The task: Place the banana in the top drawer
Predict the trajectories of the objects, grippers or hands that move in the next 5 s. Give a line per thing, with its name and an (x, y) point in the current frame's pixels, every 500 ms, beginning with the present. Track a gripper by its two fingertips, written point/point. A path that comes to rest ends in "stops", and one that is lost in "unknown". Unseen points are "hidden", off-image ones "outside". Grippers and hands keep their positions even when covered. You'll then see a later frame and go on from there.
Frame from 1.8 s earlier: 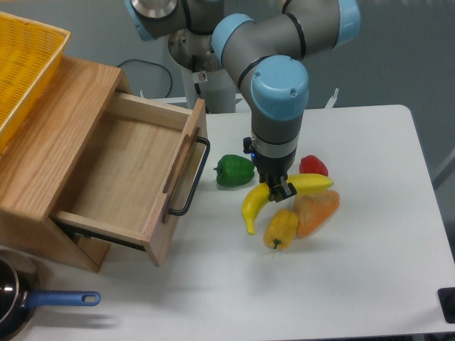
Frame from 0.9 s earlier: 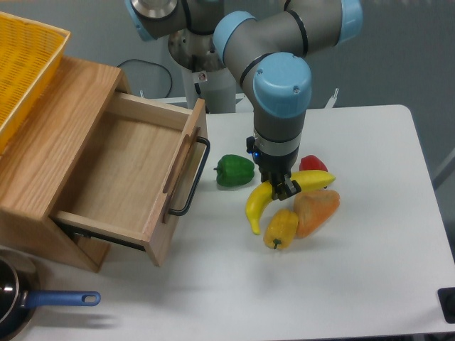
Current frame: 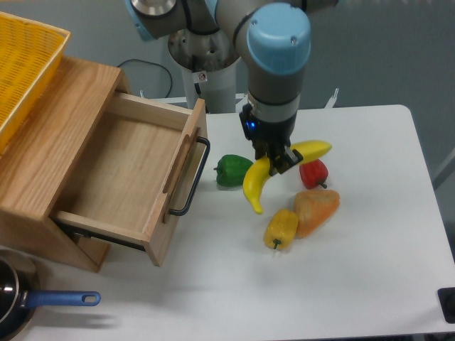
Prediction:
yellow banana: (280, 166) (243, 140) (214, 116) (190, 125) (166, 134) (150, 140) (142, 141) (133, 142) (128, 148) (126, 153) (126, 156)
gripper: (274, 168)/(262, 157) (234, 145)/(222, 135) (209, 118)/(196, 108) (178, 122)/(163, 113) (158, 138)/(143, 128) (145, 152)/(129, 142) (137, 150)/(122, 139) (128, 151)/(113, 141) (124, 157)/(109, 147) (122, 164)/(107, 154) (124, 167)/(107, 156)

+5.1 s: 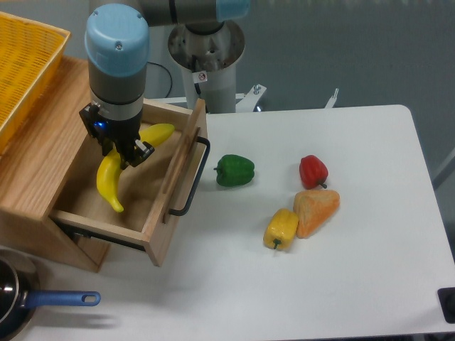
yellow banana: (127, 156) (127, 157) (128, 159) (128, 160) (129, 162) (128, 164) (129, 169) (131, 180) stops
gripper: (124, 167)/(107, 156) (124, 168)/(107, 156) (125, 170)/(108, 158) (126, 171)/(108, 159) (126, 173)/(108, 161) (125, 175)/(108, 162) (126, 177)/(108, 164) (128, 178)/(106, 162) (131, 174)/(108, 157) (147, 161)/(124, 143) (171, 141)/(150, 122)

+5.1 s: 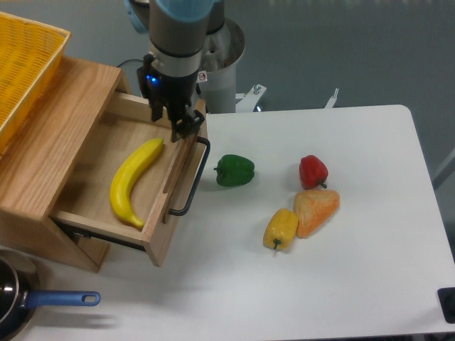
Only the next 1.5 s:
gripper: (173, 140)/(153, 120) (218, 132)/(201, 112) (261, 127)/(243, 105) (278, 158)/(252, 129)

